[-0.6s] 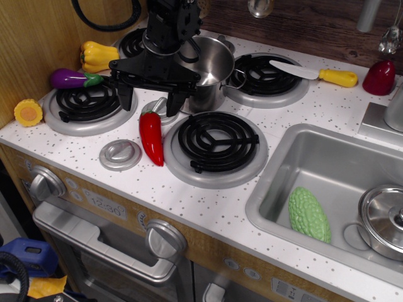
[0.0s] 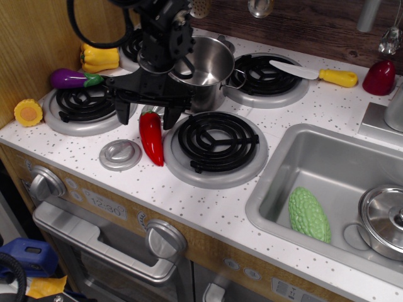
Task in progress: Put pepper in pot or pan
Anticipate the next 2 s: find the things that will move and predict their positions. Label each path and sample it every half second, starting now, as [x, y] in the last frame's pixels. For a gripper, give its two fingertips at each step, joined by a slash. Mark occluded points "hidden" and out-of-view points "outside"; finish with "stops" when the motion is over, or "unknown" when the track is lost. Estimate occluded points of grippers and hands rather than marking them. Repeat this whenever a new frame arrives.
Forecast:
red chili pepper: [151, 137] [148, 136] [146, 134] [154, 96] [162, 58]
black robot gripper: [124, 124]/[167, 129] [123, 133]/[162, 136] [130, 133]/[159, 135] [138, 92]/[167, 96] [145, 52]/[176, 58]

